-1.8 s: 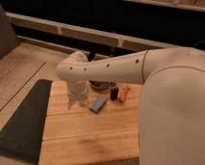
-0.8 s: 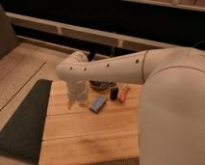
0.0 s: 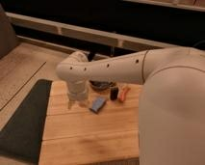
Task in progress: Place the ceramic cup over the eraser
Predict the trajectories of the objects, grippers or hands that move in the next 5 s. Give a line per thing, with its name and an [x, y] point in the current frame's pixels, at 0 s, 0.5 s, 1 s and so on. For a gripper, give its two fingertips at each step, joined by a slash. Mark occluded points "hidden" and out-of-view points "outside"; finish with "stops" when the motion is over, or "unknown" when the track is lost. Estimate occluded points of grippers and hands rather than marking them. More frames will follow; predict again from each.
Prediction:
robot's right gripper: [70, 109]/[91, 107] [74, 103]/[94, 100] [92, 81]/[112, 78] [96, 81]/[115, 78] [122, 70]/[140, 70] [127, 67]/[144, 66] [126, 65]/[143, 65] [121, 67]/[137, 67] [120, 69]/[134, 68] [118, 70]/[132, 70] [116, 73]/[129, 72]

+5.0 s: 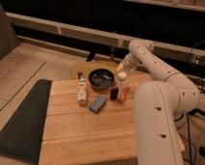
white ceramic cup: [122, 80] [122, 80] [122, 81] [126, 73] [131, 65] [129, 60] [117, 60] [111, 67] [110, 72] [110, 74] [119, 74]
robot's right gripper: [116, 73]/[129, 72] [114, 74]/[127, 74] [116, 78]/[129, 77] [120, 77]/[126, 76] [127, 69]/[128, 69] [130, 52]/[131, 52] [115, 51]/[116, 51] [111, 62]/[112, 62] [110, 67]/[111, 67] [109, 69]/[111, 68] [118, 69]/[120, 69]

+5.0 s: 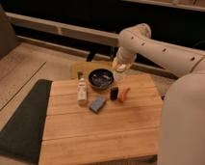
white ceramic cup: [119, 74] [115, 78] [111, 81] [115, 82] [116, 82] [114, 83] [114, 84] [114, 86] [112, 87] [111, 89] [110, 91]
robot's right gripper: [118, 69]/[120, 69] [110, 73]/[111, 73] [111, 76]/[112, 76] [114, 78]/[115, 78] [115, 77]/[116, 77] [113, 78]/[114, 78] [113, 80]/[114, 80] [115, 81]/[116, 81] [111, 84]/[112, 83] [109, 84]/[110, 84] [107, 87]/[108, 87]

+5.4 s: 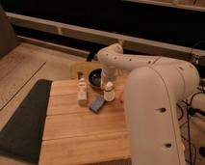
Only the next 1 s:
robot's right gripper: [107, 88]/[109, 88] [102, 89]/[114, 88] [101, 89]/[115, 87]

